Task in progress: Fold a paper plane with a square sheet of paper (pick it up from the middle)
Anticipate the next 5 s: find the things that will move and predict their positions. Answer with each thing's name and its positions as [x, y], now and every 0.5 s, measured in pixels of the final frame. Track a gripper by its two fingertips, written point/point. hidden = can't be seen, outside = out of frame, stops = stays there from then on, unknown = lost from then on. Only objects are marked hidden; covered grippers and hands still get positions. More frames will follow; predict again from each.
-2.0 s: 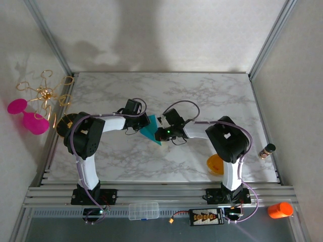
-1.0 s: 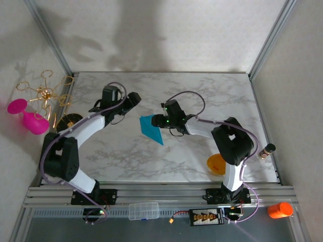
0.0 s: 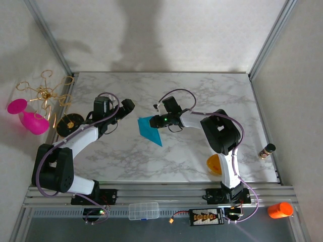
blue folded paper: [149, 130] [153, 128] [149, 112] [149, 112] [148, 112] [148, 110] [146, 109] [140, 106] [128, 107] [137, 113] [146, 118]
robot's left gripper: [122, 113]/[132, 104] [124, 113]/[133, 105] [138, 112]/[144, 106] [147, 110]/[150, 108] [150, 108]/[151, 107] [150, 107]/[151, 106] [150, 107]/[151, 107] [142, 101]/[143, 101] [133, 106]/[134, 106] [145, 116]/[146, 117] [153, 121]/[157, 123]
robot's right gripper: [150, 125]/[153, 124] [155, 122]/[155, 122] [153, 106]/[153, 106] [152, 106]/[152, 106] [151, 105]/[151, 105] [152, 104]/[152, 104] [154, 103]/[155, 105] [174, 95]/[183, 98] [186, 101]/[201, 106] [193, 101]/[208, 109] [196, 100]/[209, 109]

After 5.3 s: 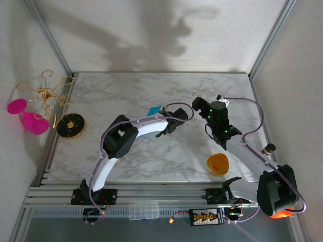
robot's left gripper: [157, 123]/[162, 125] [170, 125]/[175, 126] [146, 122]/[148, 121] [146, 125]/[147, 124] stops
robot's right gripper: [198, 100]/[211, 109] [199, 101]/[211, 111] [194, 104]/[206, 113] [190, 106]/[202, 115] [168, 115]/[175, 122] [158, 123]/[163, 128] [156, 124]/[161, 129] [155, 123]/[160, 128] [153, 124]/[157, 128] [154, 125]/[156, 127] [155, 124]/[156, 125]

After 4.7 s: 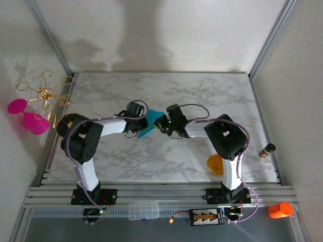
blue folded paper: [150, 123] [150, 123] [154, 123] [162, 123] [170, 123] [171, 124] [171, 124] [170, 125] stops
robot's left gripper: [145, 125]/[146, 125] [144, 125]/[146, 125] [143, 117]/[147, 115] [154, 124]/[167, 128] [159, 126]/[168, 132] [164, 129]/[170, 134] [163, 130]/[167, 133] [164, 133]/[165, 134] [165, 137]/[165, 137] stops
robot's right gripper: [154, 124]/[156, 126] [155, 124]/[156, 126] [160, 122]/[161, 122] [172, 123]/[173, 123] [174, 126]/[174, 126] [173, 126]/[173, 126] [174, 126]/[174, 127] [173, 125]/[175, 129] [176, 116]/[183, 127] [180, 113]/[188, 124] [179, 116]/[187, 124]

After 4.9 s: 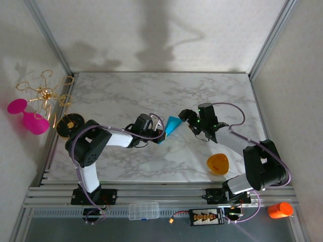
robot's right gripper: [180, 116]/[188, 125] [175, 119]/[182, 124] [168, 127]/[175, 130] [164, 126]/[170, 129] [163, 127]/[169, 129] [164, 125]/[169, 127] [165, 124]/[170, 126] [164, 128]/[169, 130] stops

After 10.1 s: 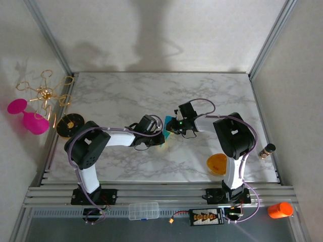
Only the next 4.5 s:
robot's left gripper: [164, 141]/[164, 141] [163, 145]/[163, 145] [161, 145]/[161, 145] [160, 140]/[161, 139] [164, 138]/[165, 138] [165, 140]/[165, 140] [160, 147]/[160, 147] [166, 139]/[166, 139] [162, 145]/[162, 145] [159, 140]/[159, 140]

